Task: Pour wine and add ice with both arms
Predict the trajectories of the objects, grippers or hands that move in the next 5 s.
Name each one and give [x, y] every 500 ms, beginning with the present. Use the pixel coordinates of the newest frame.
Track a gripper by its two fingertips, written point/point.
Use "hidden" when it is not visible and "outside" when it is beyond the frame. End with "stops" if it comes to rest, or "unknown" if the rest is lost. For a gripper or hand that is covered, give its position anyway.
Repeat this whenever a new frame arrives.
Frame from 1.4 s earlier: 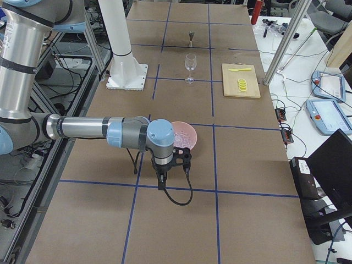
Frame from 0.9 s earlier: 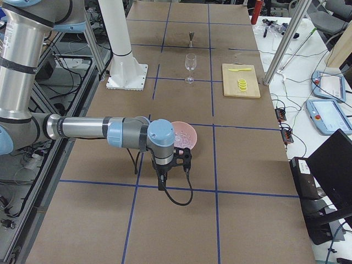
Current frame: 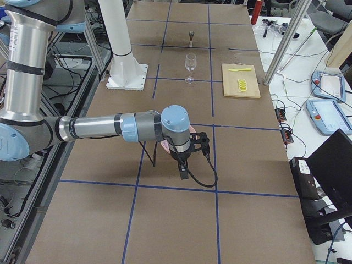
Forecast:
robot's left gripper: outside outside outside [209, 6]/[204, 11] [203, 19]/[200, 24] [196, 26]/[194, 31] [193, 31]/[191, 37] [192, 35]/[191, 41] stops

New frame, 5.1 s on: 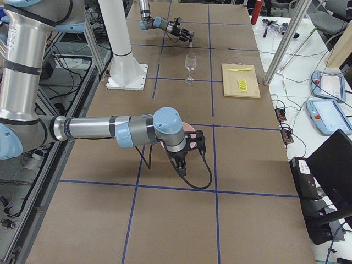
steel jigger: [191, 39] [191, 39] [191, 39] [192, 39] [192, 36] [196, 36] [201, 36] [199, 40] [196, 44] [194, 47] [194, 46]
robot's left gripper: [194, 37]/[193, 42] [194, 38]/[192, 42] [194, 40]/[193, 42] [194, 40]/[194, 41] [195, 38]/[194, 39] [198, 36]/[197, 38] [204, 38]/[203, 40] [206, 38]/[205, 41] [203, 45]/[201, 48] [198, 51]/[196, 53] [198, 50]/[196, 53]
robot's right gripper: [182, 154]/[184, 173] [182, 154]/[184, 173] [182, 154]/[184, 173] [182, 154]/[184, 173] [182, 154]/[184, 173] [182, 154]/[184, 173] [181, 154]/[183, 174] [180, 155]/[181, 175] [178, 156]/[180, 176] [178, 157]/[178, 177] [177, 158]/[177, 178]

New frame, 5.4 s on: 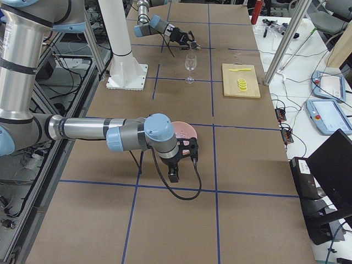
steel jigger: [195, 46] [195, 44] [195, 43] [195, 42] [195, 40] [194, 39] [194, 37] stops
robot's left gripper: [199, 47]/[198, 50] [201, 44]/[199, 47] [201, 42]/[200, 45] [200, 43]/[199, 46] [200, 42]/[199, 45] [199, 41]/[198, 44] [199, 36]/[198, 39] [200, 36]/[198, 39] [197, 38]/[196, 40] [195, 34]/[194, 36] [195, 36]/[194, 38]

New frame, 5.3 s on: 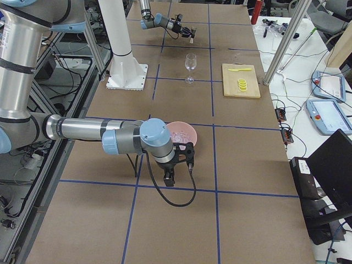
robot's left gripper: [195, 37]/[195, 38] [195, 37]/[195, 39] [195, 38]/[195, 40] [195, 40]/[194, 41] [195, 39]/[194, 42] [194, 37]/[193, 42] [195, 33]/[194, 38] [199, 27]/[197, 33] [213, 18]/[210, 26] [227, 0]/[223, 10] outside

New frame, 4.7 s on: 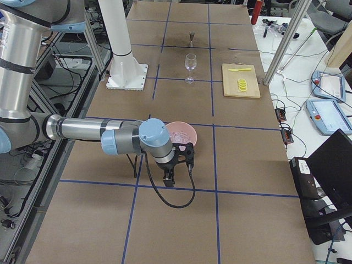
clear ice cube: [177, 141] [177, 141] hidden hidden hidden hidden [177, 141] [177, 140] [177, 138] [178, 133] [183, 108]
robot's left gripper: outside/[223, 3] outside outside outside stops
robot's right gripper: [174, 163]/[173, 183] [173, 162]/[173, 183] [177, 157]/[178, 177] [178, 143]/[182, 161] [179, 132]/[182, 149] [180, 129]/[180, 143] [179, 131]/[178, 142] [178, 135]/[177, 144] [178, 137]/[177, 142] [179, 133]/[179, 136] [184, 113]/[184, 116]

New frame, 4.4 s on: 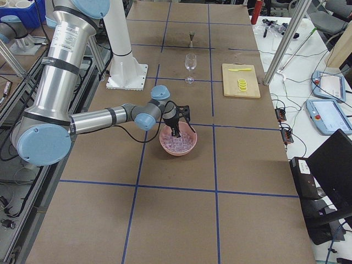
clear ice cube: [177, 137] [182, 111] [187, 85] [189, 71] [190, 61] [191, 53] [191, 56] [191, 59] [190, 65] [190, 68] [190, 68]
robot's right gripper: [179, 134]/[179, 137] [183, 117]/[183, 120] [189, 86]/[190, 88] [186, 61]/[186, 64] [189, 52]/[189, 54] [192, 52]/[191, 54] [191, 54]/[191, 56] [191, 52]/[190, 58] [191, 56]/[192, 64] [197, 77]/[201, 86] [197, 114]/[204, 125]

